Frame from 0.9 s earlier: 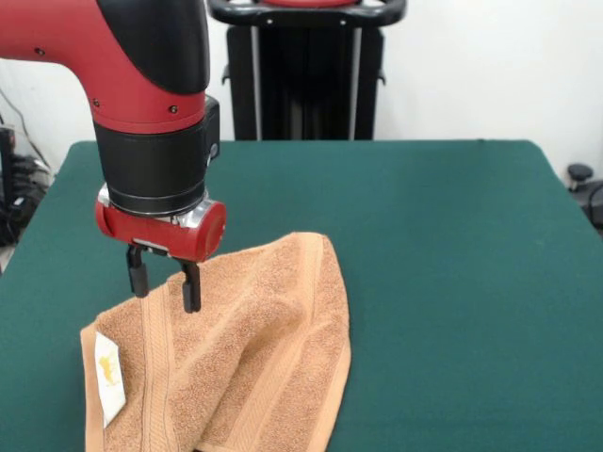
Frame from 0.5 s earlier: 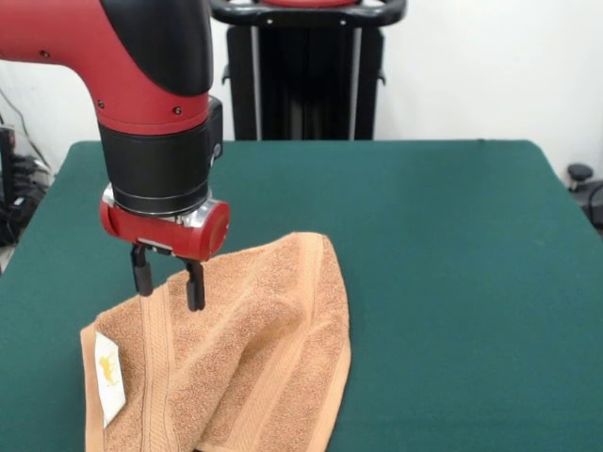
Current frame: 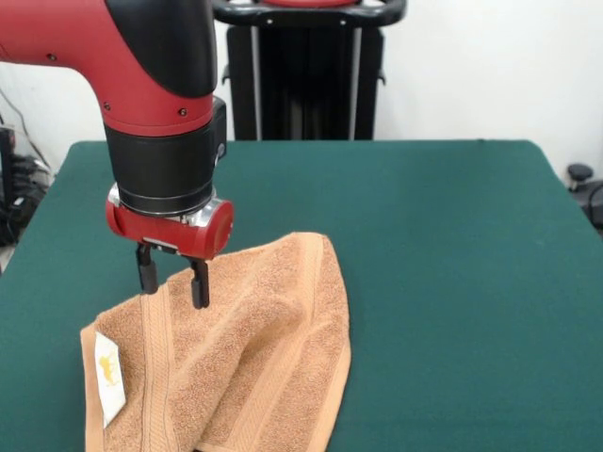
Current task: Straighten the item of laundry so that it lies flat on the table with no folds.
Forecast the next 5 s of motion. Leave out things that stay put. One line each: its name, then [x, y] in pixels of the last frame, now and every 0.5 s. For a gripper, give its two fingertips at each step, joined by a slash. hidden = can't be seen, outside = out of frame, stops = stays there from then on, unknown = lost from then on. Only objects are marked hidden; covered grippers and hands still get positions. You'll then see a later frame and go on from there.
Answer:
gripper: [197, 303]/[161, 291] [198, 303]/[162, 292] [201, 300]/[166, 289] [184, 270]/[150, 259] [150, 242]/[116, 230] [155, 250]/[121, 238] [167, 267]/[131, 256] [176, 272]/[141, 262] [177, 275]/[142, 265] [191, 282]/[156, 273] [190, 280]/[156, 270]

